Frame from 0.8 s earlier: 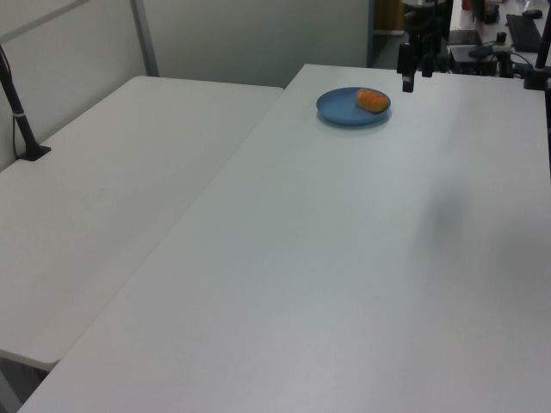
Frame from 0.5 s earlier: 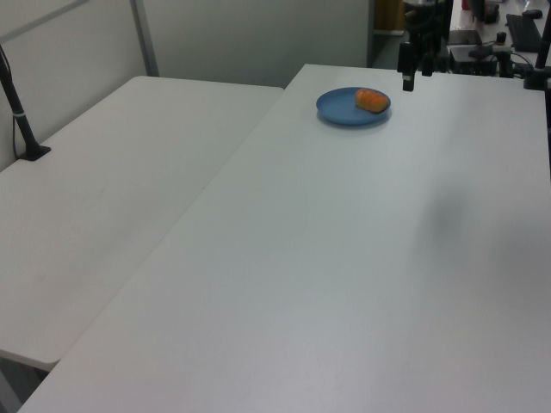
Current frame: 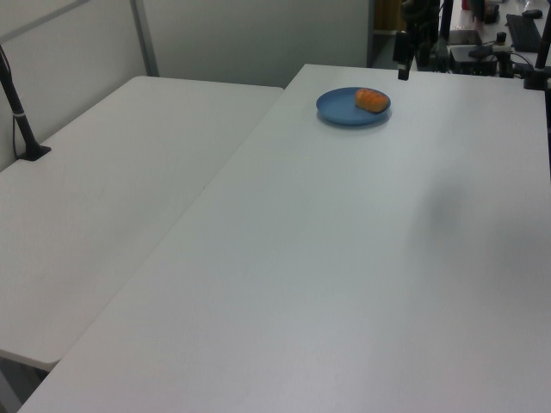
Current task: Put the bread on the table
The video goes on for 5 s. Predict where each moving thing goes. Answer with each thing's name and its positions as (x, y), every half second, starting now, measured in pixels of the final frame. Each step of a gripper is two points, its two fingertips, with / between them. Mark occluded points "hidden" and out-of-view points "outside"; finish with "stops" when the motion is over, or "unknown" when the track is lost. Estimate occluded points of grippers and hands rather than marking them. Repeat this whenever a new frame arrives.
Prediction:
golden bread roll: (372, 101) (372, 101) (372, 101) (372, 101) (372, 101) (369, 101) (368, 100) (366, 75) (362, 85) (391, 138) (435, 236)
gripper: (422, 66)/(403, 80) (401, 62)/(377, 73) (389, 71)/(363, 77) (383, 82)/(358, 87) (380, 89)/(355, 94) (375, 97)/(357, 102) (371, 97)/(365, 99) (370, 74)/(368, 75) (362, 78)/(360, 79) (392, 123)/(391, 124) (437, 229)/(436, 231)

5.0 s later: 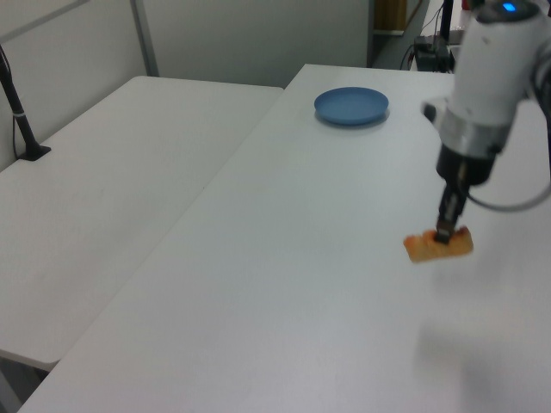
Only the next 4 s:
golden bread roll: (438, 244) (414, 328) (423, 375) (430, 401) stops
gripper: (440, 237)/(440, 240) (421, 322)/(420, 325) (417, 370)/(416, 374) (436, 397)/outside (441, 377)/outside (421, 357)/(400, 401) (401, 224)/(380, 251) (402, 112)/(386, 129) (414, 76)/(400, 89)

